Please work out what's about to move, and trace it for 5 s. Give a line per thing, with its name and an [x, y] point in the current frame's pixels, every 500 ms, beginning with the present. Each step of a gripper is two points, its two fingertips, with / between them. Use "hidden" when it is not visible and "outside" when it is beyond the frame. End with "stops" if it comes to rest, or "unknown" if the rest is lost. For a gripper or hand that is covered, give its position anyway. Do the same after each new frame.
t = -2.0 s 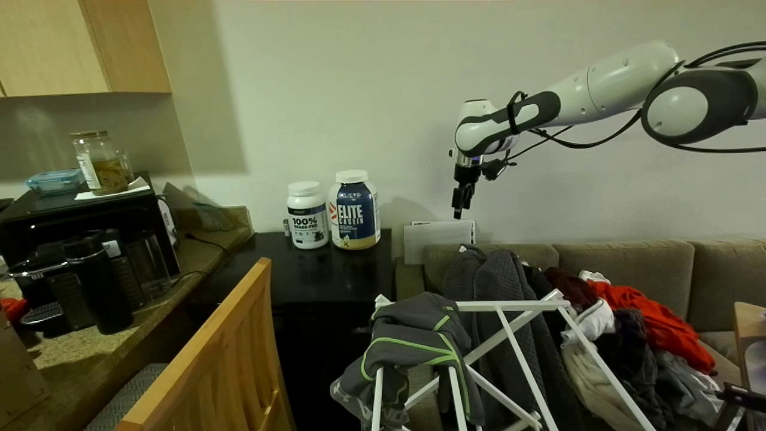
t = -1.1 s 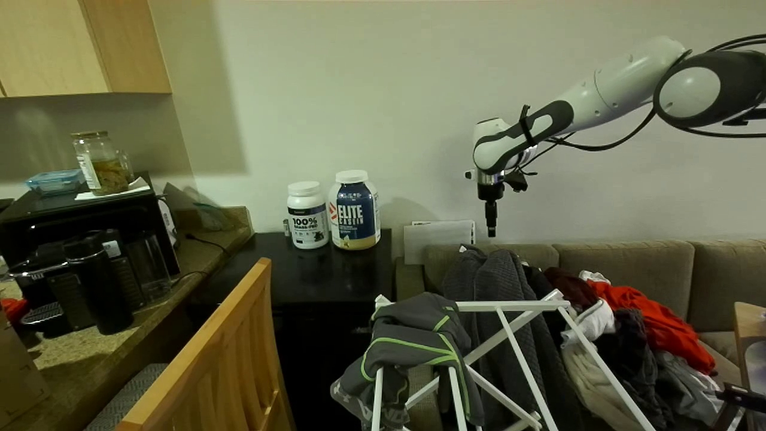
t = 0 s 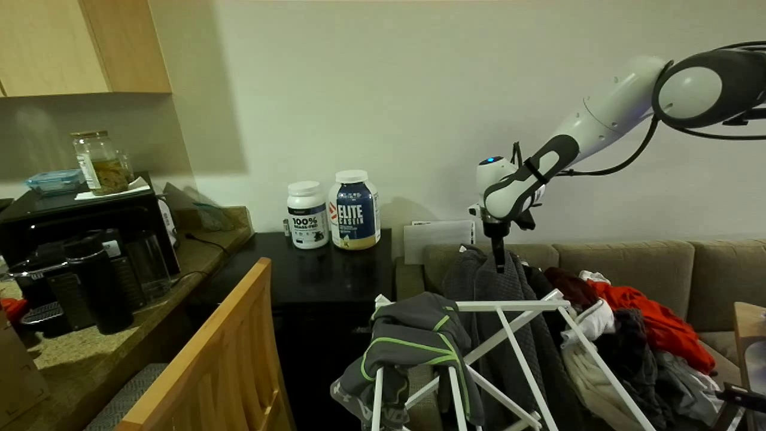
gripper: [499, 257]/[501, 272] [498, 254]/[496, 270] [498, 253]/[496, 269] [501, 257]/[497, 273] [521, 278]/[508, 295] [528, 285]/[506, 298] [528, 290]/[504, 302] [521, 299]/[506, 306] [516, 319]/[509, 323] [525, 342]/[519, 346] [507, 308]/[502, 311]

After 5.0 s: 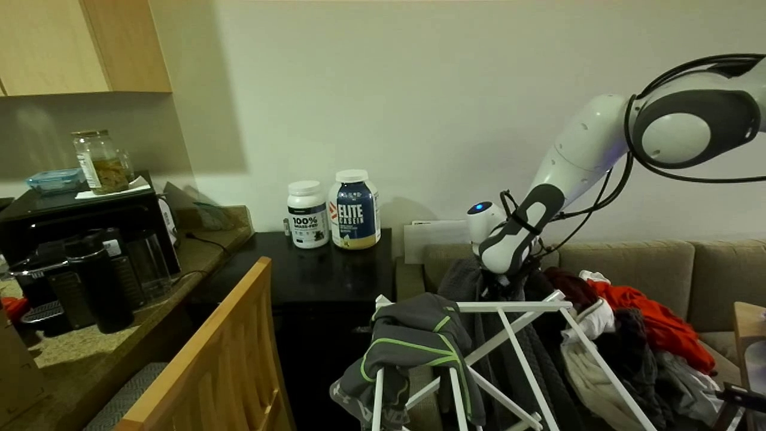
dark grey towel: [504, 342] [503, 341] [503, 340] [503, 339] [505, 338] [505, 337] [505, 335] [506, 333] [507, 330] [507, 328] [501, 323]
gripper: [507, 308]/[502, 311] [500, 291]/[496, 295] [502, 280]/[499, 285] [501, 272]/[498, 277] [501, 275]/[499, 279] [504, 278]/[504, 283] [499, 276]/[499, 280] [501, 261]/[502, 266] [502, 251]/[503, 255] stops

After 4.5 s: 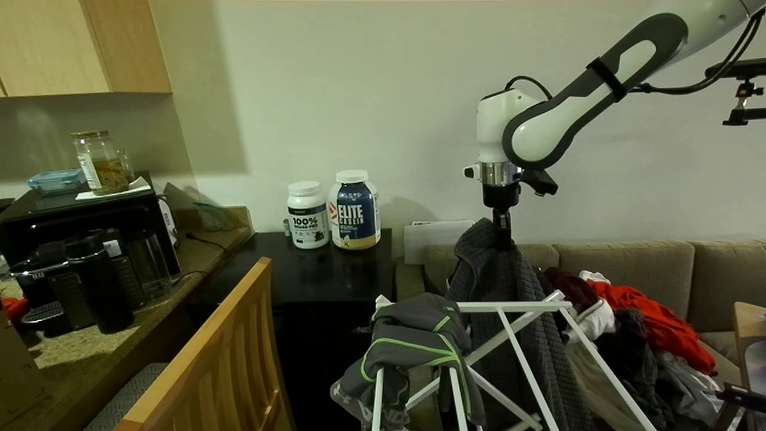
dark grey towel: [507, 328] [500, 323] [493, 317] [485, 302] [488, 290] [497, 283] [518, 274] [536, 277] [548, 293] [605, 316] [575, 367]
gripper: [502, 251]/[503, 255] [501, 253]/[502, 257] [485, 230]/[485, 234] [485, 199]/[486, 202] [492, 189]/[495, 192] [508, 199]/[515, 201] [568, 199]/[583, 200] [594, 215]/[614, 218] [611, 250]/[639, 256] [704, 288]/[751, 293] outside

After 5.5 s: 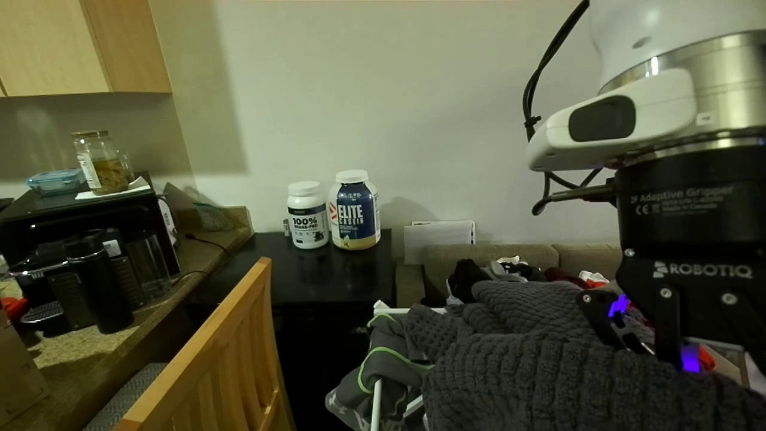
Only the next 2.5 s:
dark grey towel: [567, 372] [565, 372] [539, 368] stops
gripper: outside outside outside [663, 347]/outside outside outside

